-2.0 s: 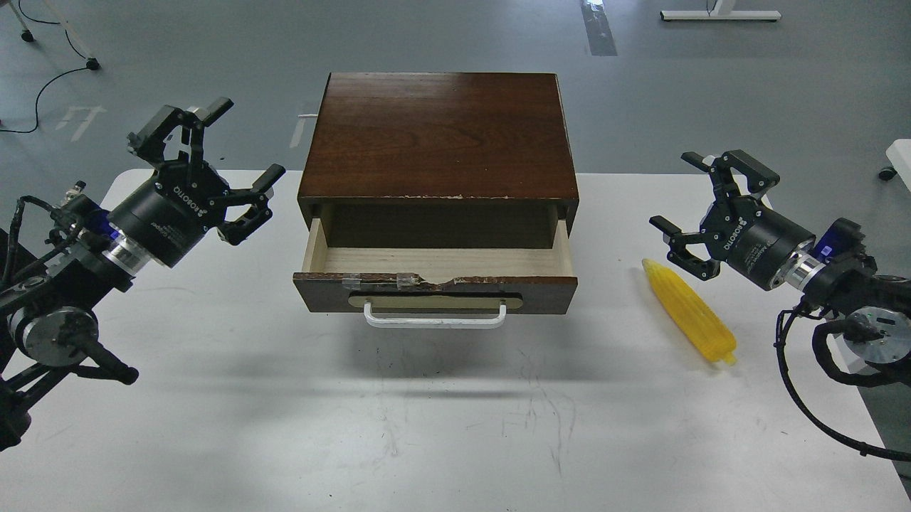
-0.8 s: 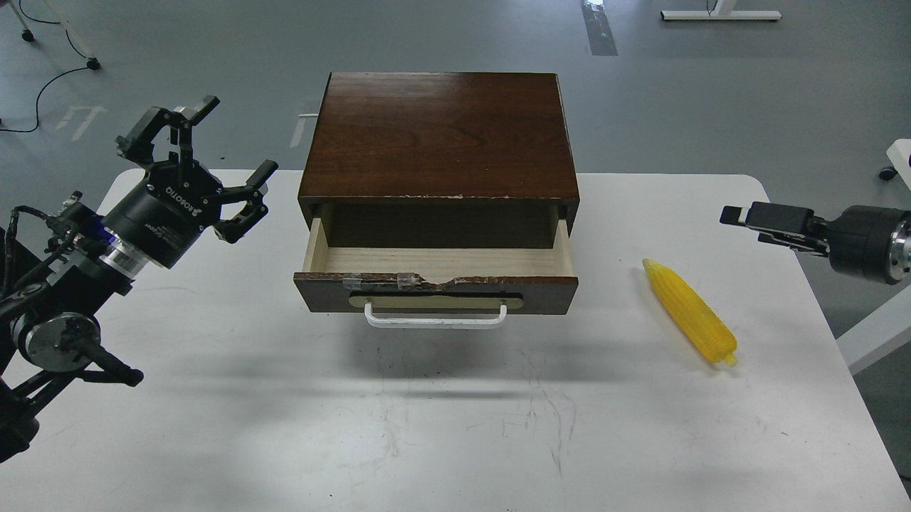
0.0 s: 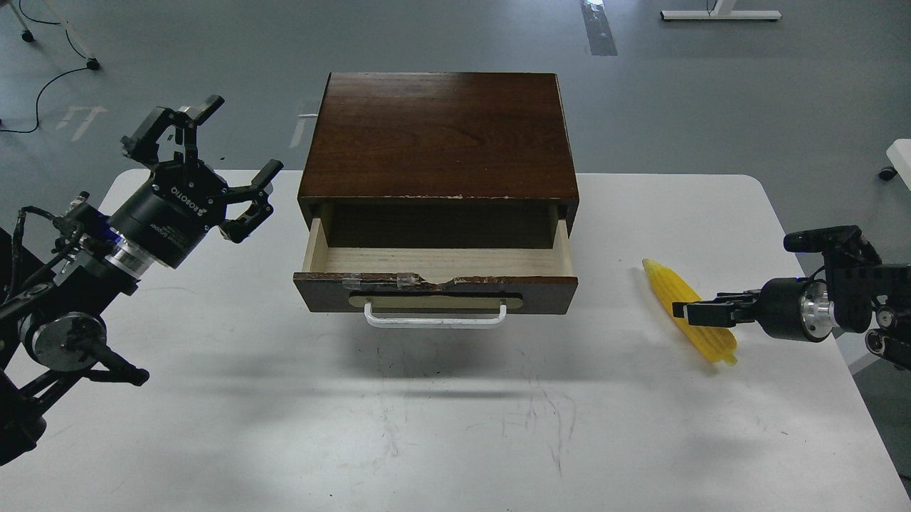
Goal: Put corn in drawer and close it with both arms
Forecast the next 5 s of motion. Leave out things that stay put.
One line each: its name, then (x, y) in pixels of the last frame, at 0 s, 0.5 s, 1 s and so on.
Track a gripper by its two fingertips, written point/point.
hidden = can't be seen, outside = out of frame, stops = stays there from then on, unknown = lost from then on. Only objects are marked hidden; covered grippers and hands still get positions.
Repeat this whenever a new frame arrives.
yellow corn cob: (690, 311) (690, 311) (634, 191) (515, 83) (451, 178) (449, 213) (454, 240) (458, 253) (462, 261) stops
robot's left gripper: (211, 94)/(271, 152) (210, 92)/(270, 150) (208, 90)/(269, 149) (206, 90)/(266, 148) (199, 88)/(259, 147) (199, 88)/(260, 147) (192, 84)/(253, 143) (176, 32)/(238, 99) (433, 144)/(423, 160) (529, 361)/(519, 344) (476, 376)/(476, 376)
robot's right gripper: (676, 307)/(717, 301) (688, 320)/(693, 319) (674, 193)/(680, 191) (482, 93)/(489, 89) (461, 196)/(466, 185) (465, 237)/(479, 194) (463, 228)/(484, 172) (574, 40)/(603, 68) (722, 136)/(704, 191) (715, 179)/(697, 232) (709, 192)/(692, 244)

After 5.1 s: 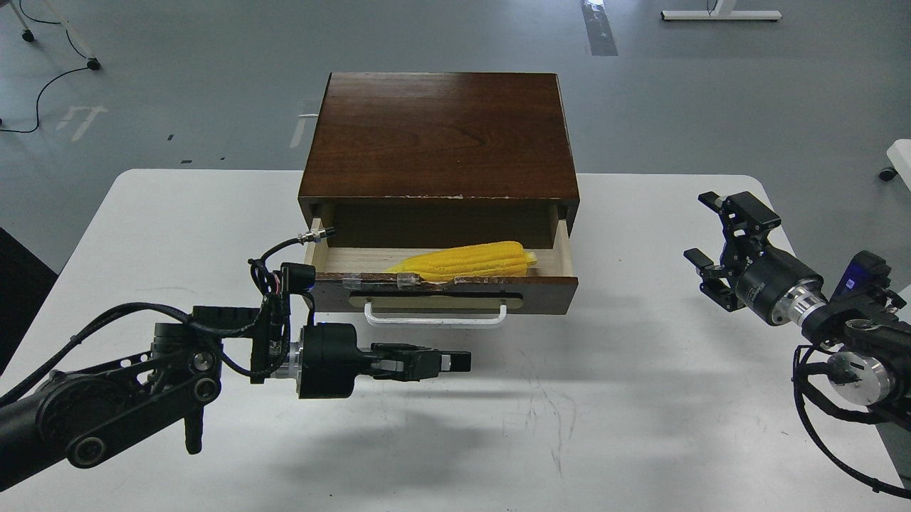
yellow corn cob: (463, 263) (463, 259) (463, 253) (458, 240) (454, 228) (454, 218) (454, 212) hidden hidden hidden hidden
wooden drawer with white handle: (437, 262) (436, 258) (436, 253) (436, 245) (436, 236) (436, 227) (436, 222) (437, 215) stops
robot's left gripper: (473, 361)/(473, 361) (455, 333)/(455, 333) (448, 318)/(448, 318) (441, 304)/(441, 304) (431, 291)/(431, 291) (427, 276)/(427, 276) (423, 271)/(423, 271) (420, 257)/(420, 257) (416, 248)/(416, 248) (418, 261)/(418, 262) (334, 158)/(351, 210)
robot's right gripper: (709, 195)/(692, 247) (700, 199)/(684, 251) (694, 208)/(678, 260) (687, 215)/(672, 266) (687, 224)/(672, 275) (682, 236)/(668, 286) (682, 239)/(668, 290) (682, 241)/(667, 292) (681, 243)/(667, 294) (683, 239)/(668, 290) (686, 205)/(663, 256)

